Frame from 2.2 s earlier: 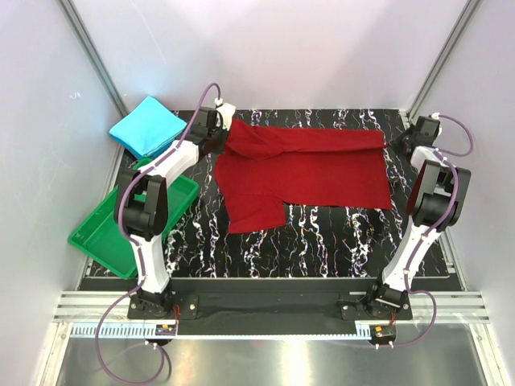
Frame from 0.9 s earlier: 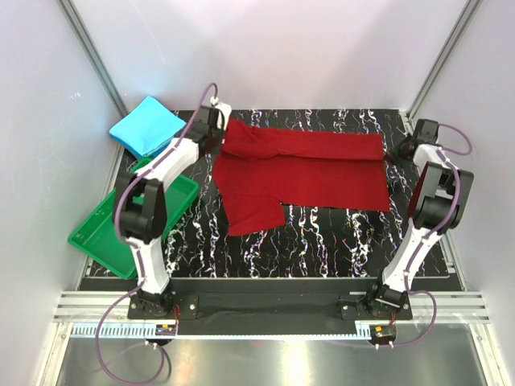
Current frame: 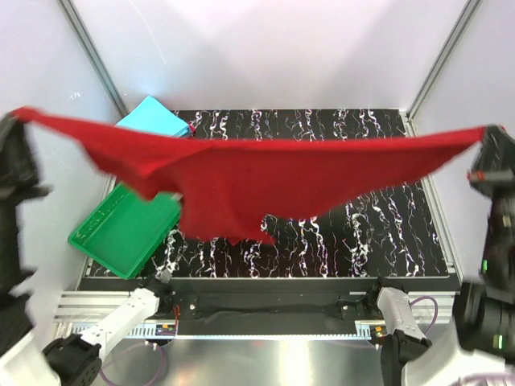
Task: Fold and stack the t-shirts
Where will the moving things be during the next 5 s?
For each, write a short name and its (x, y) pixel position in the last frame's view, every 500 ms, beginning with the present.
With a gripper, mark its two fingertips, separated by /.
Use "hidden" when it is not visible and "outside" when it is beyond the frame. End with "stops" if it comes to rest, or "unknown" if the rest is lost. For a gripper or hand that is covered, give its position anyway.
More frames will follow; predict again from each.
red t-shirt: (245, 176) (253, 207) (274, 214) (291, 217) (294, 208) (294, 209) (293, 214) (292, 219) stops
left gripper: (13, 117)/(18, 113) outside outside (226, 129)/(230, 126) (227, 115)/(230, 112) (226, 125)/(229, 123) (219, 138)/(222, 136) (219, 168)/(222, 167) (220, 175)/(223, 173) (221, 179)/(224, 177) (227, 191)/(230, 189)
right gripper: (484, 128)/(484, 133) (465, 153)/(465, 158) (422, 155)/(422, 160) (389, 152)/(390, 155) (389, 136)/(390, 139) (386, 142)/(387, 145) (386, 152)/(387, 155) (385, 163)/(386, 167) (385, 167)/(386, 170) (386, 171)/(387, 175) (382, 168)/(391, 182)

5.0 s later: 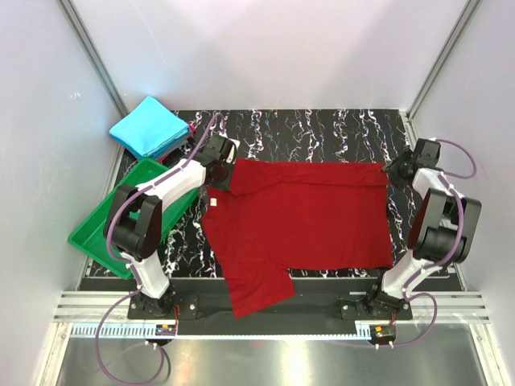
left gripper: (227, 191)/(230, 189) (228, 185)/(231, 183) (230, 152)/(233, 150) (233, 147)/(237, 145) stops
right gripper: (382, 168)/(391, 182) (338, 164)/(355, 179) (267, 170)/(275, 179) (258, 170)/(263, 180) (253, 171)/(257, 181) (248, 173)/(253, 184) (246, 171)/(252, 182) (246, 172)/(251, 183) (247, 173)/(253, 183) stops

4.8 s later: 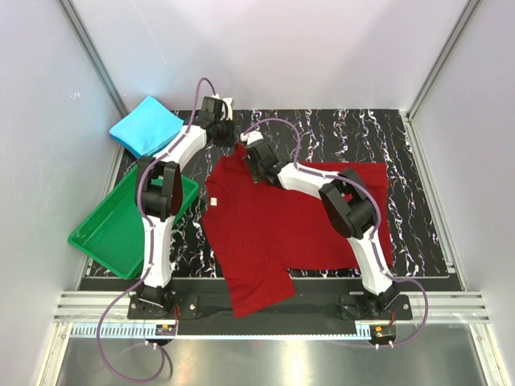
left gripper: (234, 146)/(237, 145) (231, 144)/(234, 142) (235, 146)/(238, 144) (235, 142)/(238, 141) (235, 142)/(238, 140) (235, 142)/(238, 140) (235, 143)/(238, 141) (234, 146)/(237, 144) (230, 152)/(233, 150) (232, 178)/(235, 177) (231, 191)/(234, 190)
right gripper: (250, 175)/(255, 183) (252, 173)/(257, 182) (250, 177)/(256, 186) (249, 175)/(254, 184) (248, 171)/(253, 178) (248, 170)/(253, 177) (251, 173)/(254, 178) (255, 177)/(257, 180) (262, 181)/(264, 183) (273, 194)/(275, 197) (275, 201)/(278, 203)

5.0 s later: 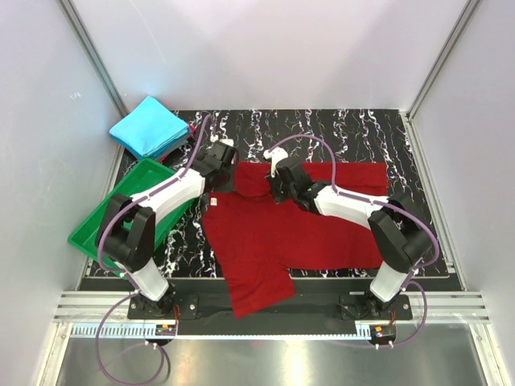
red t-shirt: (292, 222) (292, 222) (292, 222) (292, 222) (292, 222) (295, 220) (302, 208) stops
left gripper: (231, 192)/(234, 191) (231, 203)/(234, 201) (231, 210)/(236, 208) (224, 204)/(237, 201) (239, 173)/(250, 172) (234, 169)/(239, 167) (236, 158)/(241, 157) (238, 195)/(247, 190) (239, 234)/(253, 226) (242, 268)/(257, 259) (247, 301)/(260, 291)
right gripper: (275, 201)/(278, 203) (280, 208)/(282, 210) (281, 211)/(285, 213) (289, 204)/(301, 205) (337, 169)/(354, 181) (369, 167)/(382, 178) (377, 159)/(388, 167) (374, 160)/(390, 175) (370, 161)/(391, 185) (366, 166)/(389, 191) (362, 171)/(386, 197)

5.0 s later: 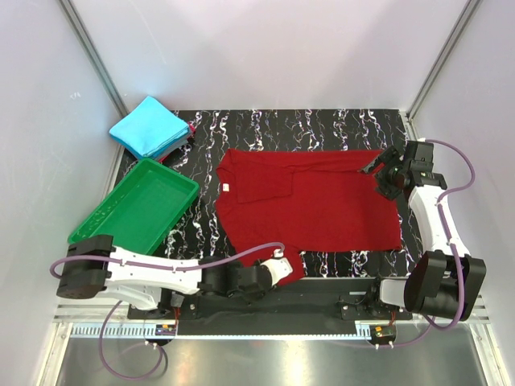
left gripper: (247, 303)/(261, 294) (250, 304)/(262, 295) (249, 305)/(258, 297) (249, 304)/(253, 299) (248, 303)/(252, 300) (246, 295)/(250, 293) (243, 258)/(246, 256) (240, 225)/(243, 224) (238, 218)/(242, 217) stops
right gripper: (361, 171)/(385, 197) (361, 171)/(385, 197) (360, 171)/(385, 197) (360, 171)/(385, 197) (363, 173)/(388, 199) (367, 181)/(391, 209) (375, 206)/(393, 237) (389, 217)/(399, 243) (405, 203)/(411, 226) (388, 218)/(399, 239) (405, 202)/(410, 222)

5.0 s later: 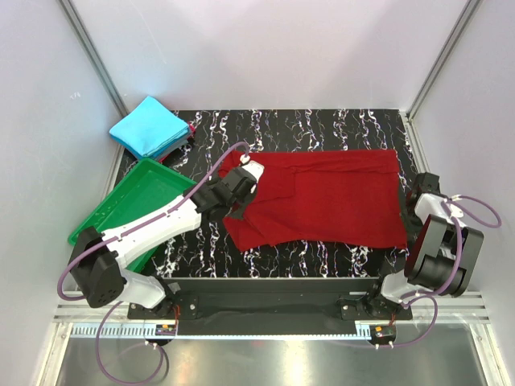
left gripper: (239, 219)/(242, 217) (234, 223)/(237, 221) (233, 222)/(237, 220) (233, 221)/(236, 220) (230, 221)/(233, 220) (225, 221)/(228, 220) (225, 220)/(228, 219) (226, 219)/(229, 218) (226, 219)/(230, 217) stops
right gripper: (406, 200)/(411, 220) (413, 198)/(417, 215) (404, 215)/(413, 234) (397, 218)/(405, 238) (397, 215)/(405, 235) (401, 211)/(408, 234) (395, 211)/(402, 240) (399, 210)/(406, 228) (400, 208)/(408, 223) (396, 205)/(408, 224) (386, 201)/(400, 220)

